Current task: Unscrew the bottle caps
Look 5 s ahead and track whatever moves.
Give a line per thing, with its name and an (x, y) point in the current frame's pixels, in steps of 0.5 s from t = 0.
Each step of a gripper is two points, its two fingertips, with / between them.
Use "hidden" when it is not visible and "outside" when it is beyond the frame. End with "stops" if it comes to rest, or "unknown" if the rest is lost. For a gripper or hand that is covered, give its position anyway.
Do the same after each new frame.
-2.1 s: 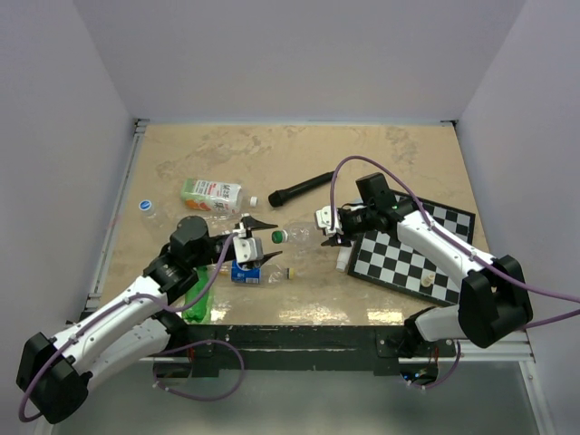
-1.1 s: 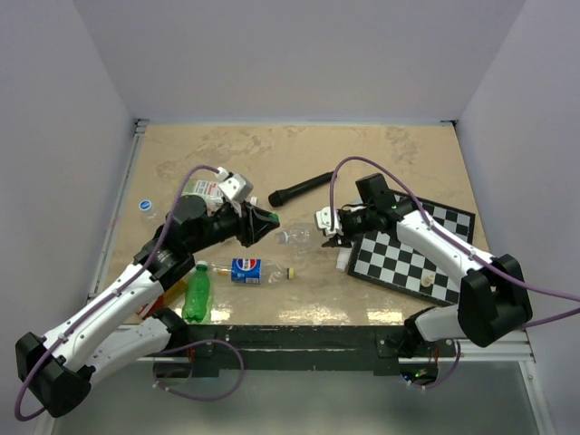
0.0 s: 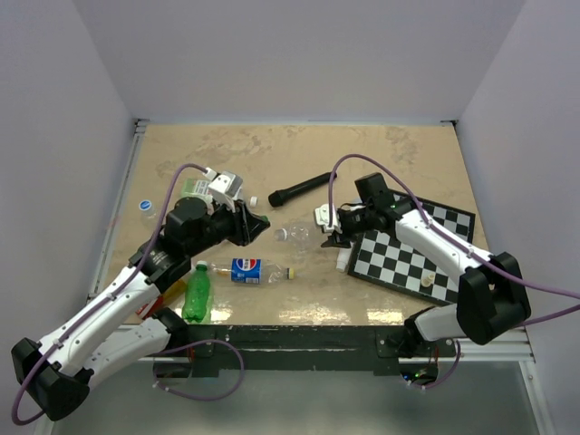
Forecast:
clear plastic bottle: (311, 232) (347, 161) (371, 156) (395, 151) (403, 151) (398, 157) (392, 161) stops
robot's left gripper: (261, 218)/(268, 222) (258, 219)/(264, 226) stops
robot's right gripper: (322, 244)/(319, 229) (352, 185)/(359, 173) (393, 136)/(405, 129) (393, 164)/(404, 158) (392, 170)/(407, 162) (392, 164)/(409, 155) (390, 163)/(407, 153) (389, 160)/(405, 150) (385, 161)/(400, 150) (383, 156)/(398, 143) (378, 159)/(392, 146)

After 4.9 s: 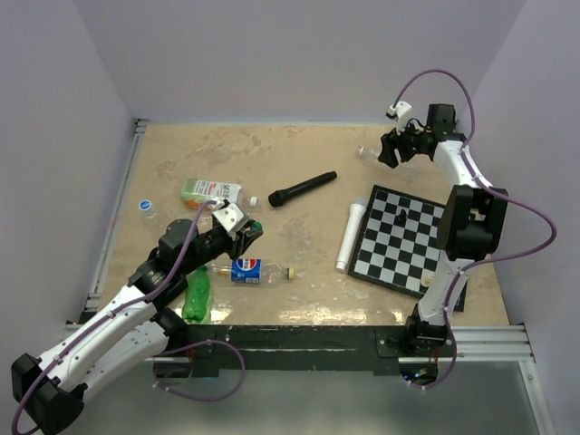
green bottle cap: (257, 227) (259, 228) (273, 230) (283, 224) (284, 213) (283, 203) (284, 197) (285, 192) stops
robot's left gripper: (255, 222)/(261, 230) (258, 224)/(263, 232) (273, 227)/(278, 233) (282, 222)/(287, 225) (283, 211)/(288, 211) (282, 202)/(286, 201) (282, 198)/(285, 194) (286, 194)/(288, 189) (284, 191)/(286, 186) stops
robot's right gripper: (379, 159)/(393, 146) (362, 163)/(374, 147) (339, 195)/(342, 171) (325, 217)/(323, 192) (312, 226)/(308, 201) (308, 224)/(306, 200) (296, 219)/(297, 197) (285, 210)/(289, 193) (283, 199)/(291, 186) (279, 199)/(286, 189) (284, 192)/(285, 190)

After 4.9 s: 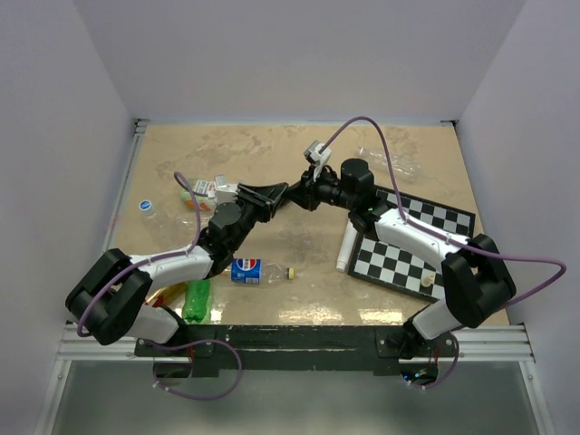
green bottle cap: (286, 190) (287, 190) (306, 173) hidden hidden hidden hidden hidden hidden (356, 168) (356, 168)
robot's left gripper: (285, 190)/(286, 184) (285, 192)/(287, 179) (270, 190)/(279, 176) (245, 170)/(273, 181) (228, 203)/(256, 221) (229, 202)/(257, 220) (229, 202)/(257, 220) (228, 201)/(256, 220) (228, 201)/(257, 220) (233, 203)/(260, 224) (244, 218)/(268, 238)
robot's right gripper: (284, 192)/(285, 191) (284, 192)/(286, 190) (306, 178)/(308, 176) (351, 164)/(354, 163) (359, 171)/(361, 169) (357, 170)/(362, 167) (353, 170)/(361, 165) (346, 161)/(357, 152) (347, 160)/(363, 145) (353, 167)/(371, 140) (348, 194)/(360, 169)

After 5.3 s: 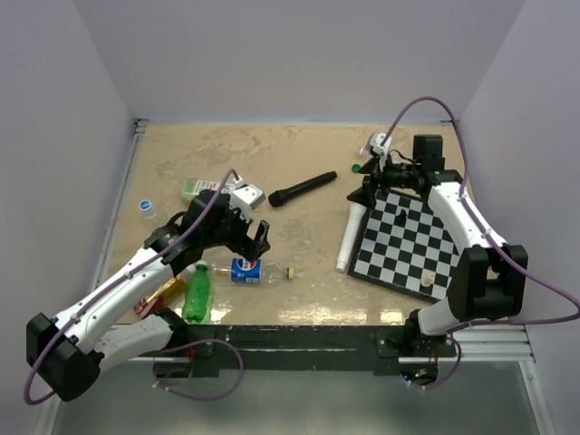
Pepsi bottle with yellow cap: (251, 271) (251, 271) (251, 271) (251, 271) (253, 268) (266, 250) (274, 232) (272, 222) (270, 223) stops
robot's left gripper: (245, 226)/(269, 246) (246, 235)/(267, 259) (250, 244)/(263, 273) (249, 250)/(257, 280) (253, 256)/(259, 280) (264, 255)/(266, 265) (281, 233)/(285, 244) (278, 217)/(284, 229) (275, 222)/(281, 233) (275, 222)/(281, 233) (272, 226)/(278, 237)
robot's right gripper: (348, 197)/(359, 171) (348, 196)/(359, 171) (348, 197)/(359, 171) (348, 197)/(358, 172) (348, 199)/(358, 173) (348, 199)/(358, 172) (354, 190)/(368, 160) (319, 220)/(323, 191) (310, 226)/(311, 201) (311, 221)/(312, 205) (312, 220)/(312, 220)

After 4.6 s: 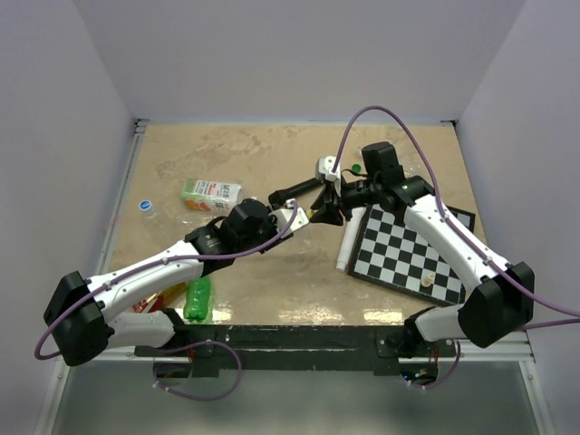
Pepsi bottle with yellow cap: (270, 224) (268, 227) (269, 235) (271, 238) (273, 241) (272, 239) (271, 236) (270, 233) stops
robot's left gripper: (275, 222)/(281, 233) (273, 227)/(279, 239) (282, 241)/(285, 253) (283, 243)/(286, 255) (283, 243)/(286, 255) (281, 241)/(284, 253) (279, 238)/(283, 250) (276, 232)/(281, 243) stops
robot's right gripper: (311, 219)/(311, 209) (314, 224)/(314, 224) (318, 224)/(318, 224) (318, 230)/(317, 229) (323, 238)/(318, 220) (338, 237)/(333, 213) (343, 230)/(342, 206) (336, 231)/(333, 210) (331, 235)/(328, 215) stops

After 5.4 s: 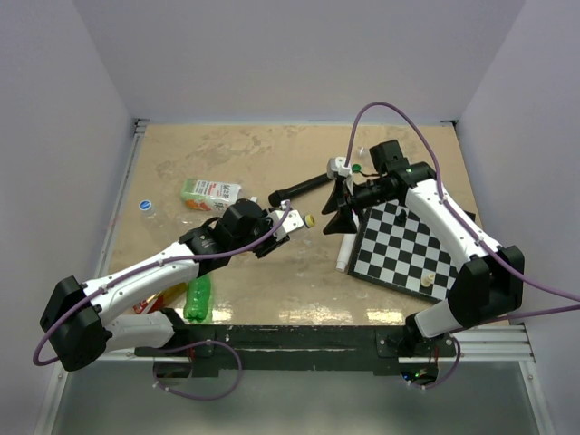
robot's right gripper: (324, 231)/(322, 213) (317, 228)/(316, 211) (305, 230)/(305, 217) (306, 226)/(306, 218) (306, 227)/(306, 218) (307, 228)/(306, 220) (307, 230)/(306, 221) (315, 236)/(310, 226) (324, 234)/(319, 206) (329, 217)/(330, 195) (310, 225)/(310, 208)

